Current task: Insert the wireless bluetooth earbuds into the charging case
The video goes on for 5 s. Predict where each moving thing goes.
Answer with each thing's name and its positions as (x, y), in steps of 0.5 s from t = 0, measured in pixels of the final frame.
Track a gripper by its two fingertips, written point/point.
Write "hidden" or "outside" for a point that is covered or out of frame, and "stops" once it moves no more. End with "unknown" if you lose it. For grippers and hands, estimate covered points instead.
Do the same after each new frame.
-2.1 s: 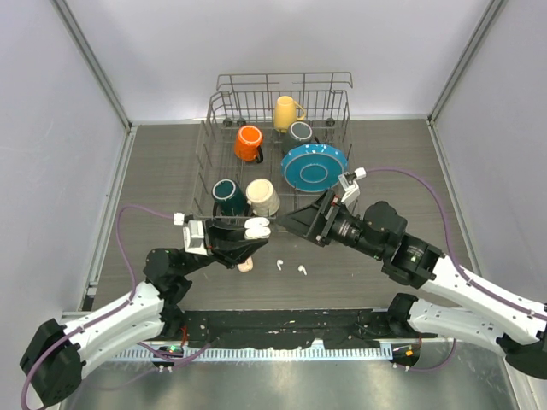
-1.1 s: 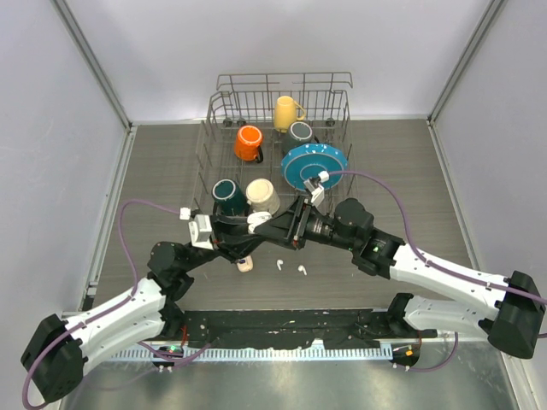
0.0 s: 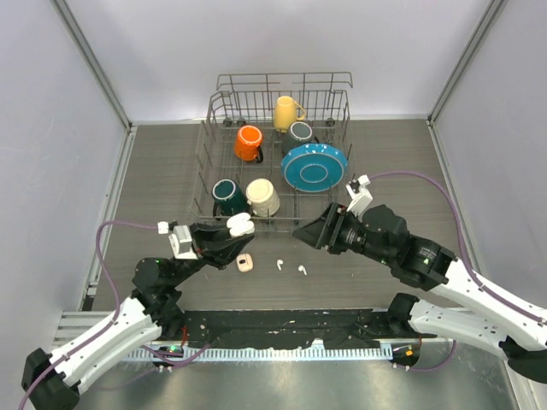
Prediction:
robot's right gripper: (294, 233)/(305, 235) (309, 264)/(323, 261) (304, 270)/(319, 264) (297, 271)/(310, 263) (297, 272)/(308, 265) (296, 271)/(304, 265) (298, 268)/(302, 266) (306, 275)/(312, 275) stops

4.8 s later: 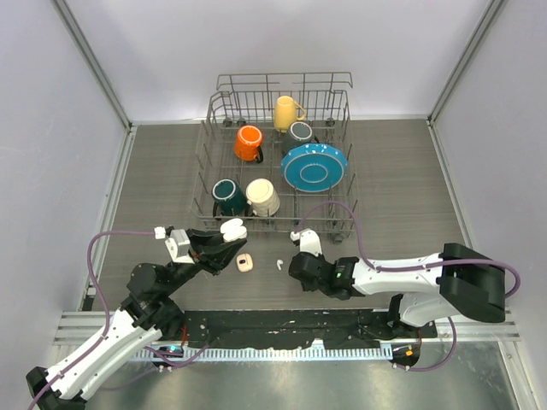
robot's right gripper: (303, 277)/(311, 274) (303, 276)/(309, 273) (298, 277)/(306, 273) (297, 281)/(309, 275) (302, 280)/(310, 276) (304, 276)/(310, 275) (302, 275)/(311, 274) (301, 277)/(311, 273) (302, 276)/(309, 273) (302, 274)/(307, 273) (306, 241)/(312, 239)

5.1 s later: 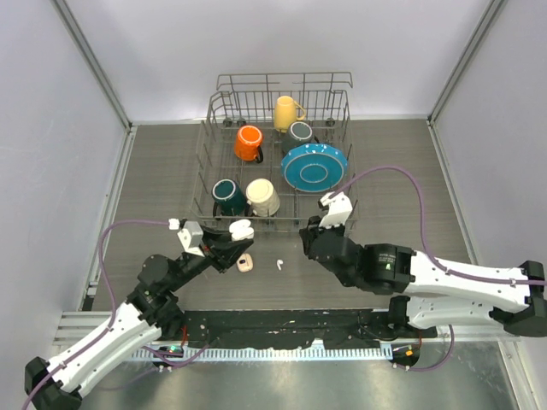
robot's right gripper: (302, 231)/(308, 230) (278, 224)/(285, 222) (258, 232)/(264, 229) (255, 231)/(261, 227) (252, 230)/(258, 226) (254, 234)/(259, 230) (253, 233)/(258, 229) stops

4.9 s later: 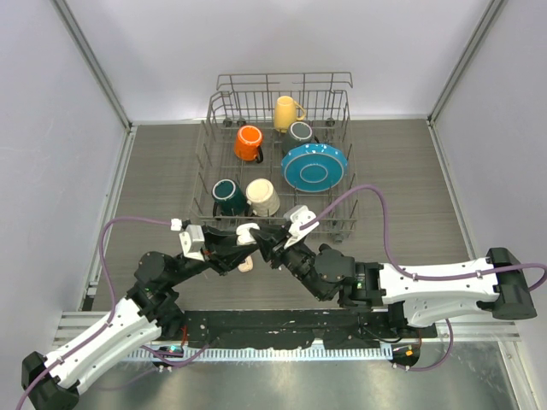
robot's right gripper: (252, 229)/(258, 225) (252, 231)/(258, 226) (252, 232)/(258, 228) (243, 239)/(257, 227) (253, 216)/(278, 206) (252, 222)/(272, 219) (242, 232)/(258, 233) (239, 237)/(246, 238) (240, 238)/(247, 238) (239, 237)/(250, 236) (257, 228)/(273, 224)

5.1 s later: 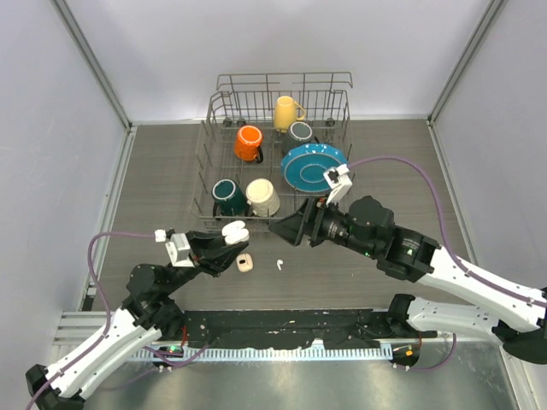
robot's right gripper: (270, 226)/(286, 222) (288, 262)/(302, 261) (284, 265)/(300, 265) (277, 261)/(290, 261) (275, 257)/(286, 257) (273, 254)/(283, 254) (271, 256)/(281, 255) (273, 263)/(284, 262) stops

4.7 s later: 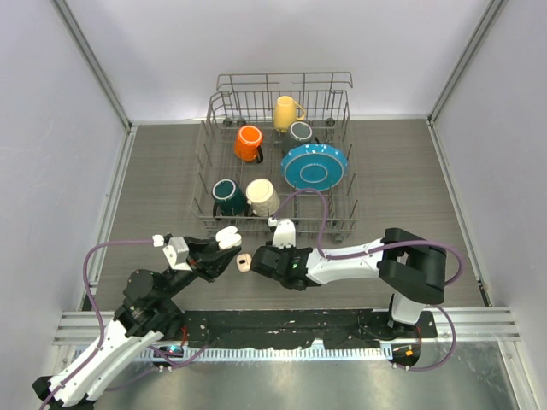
robot's right gripper: (275, 262)/(285, 260) (277, 263)/(284, 262) (285, 273)/(290, 272) (286, 285)/(301, 283) (280, 272)/(294, 269) (284, 280)/(295, 278) stops

